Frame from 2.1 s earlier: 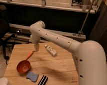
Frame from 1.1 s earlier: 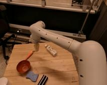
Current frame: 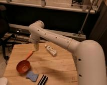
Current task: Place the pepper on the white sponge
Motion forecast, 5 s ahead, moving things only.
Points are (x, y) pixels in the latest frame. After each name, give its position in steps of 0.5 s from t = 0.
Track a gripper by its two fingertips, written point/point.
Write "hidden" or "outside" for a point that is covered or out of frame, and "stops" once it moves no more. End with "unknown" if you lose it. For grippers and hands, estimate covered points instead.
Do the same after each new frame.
robot's right gripper: (30, 42)/(37, 51) (27, 42)/(36, 50) (27, 42)/(36, 50) (28, 42)/(36, 50) (33, 42)/(37, 51) (32, 42)/(31, 52) (32, 43)/(28, 53) (33, 43)/(29, 52) (33, 43)/(28, 52) (34, 45)/(26, 50) (33, 47)/(24, 52)

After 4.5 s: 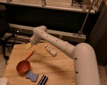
robot's right gripper: (34, 45)/(26, 50) (33, 47)/(24, 52) (34, 48)/(25, 53) (34, 48)/(25, 53) (34, 48)/(25, 53) (32, 50)/(21, 53) (32, 53)/(20, 51) (35, 55)/(24, 52) (33, 56)/(22, 53) (33, 56)/(23, 53) (34, 56)/(24, 52)

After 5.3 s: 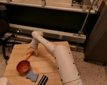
robot's right gripper: (35, 55)/(25, 51) (35, 53)/(24, 50) (32, 53)/(22, 51) (31, 54)/(21, 51) (32, 53)/(21, 51) (31, 54)/(20, 52) (33, 53)/(23, 51) (34, 55)/(25, 54) (31, 58)/(22, 55) (32, 58)/(25, 55) (29, 57)/(27, 56)

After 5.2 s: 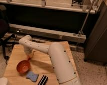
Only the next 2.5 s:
orange carrot-shaped pepper: (30, 56) (35, 56) (34, 61) (29, 70) (29, 76) (29, 78)
red bowl: (23, 67) (23, 67) (22, 67) (19, 68) (18, 69) (18, 69)
robot's right gripper: (29, 57)/(28, 57) (36, 56)/(35, 56) (34, 59)/(34, 59) (26, 71)/(25, 71) (29, 77)/(28, 77) (27, 79)/(26, 79)

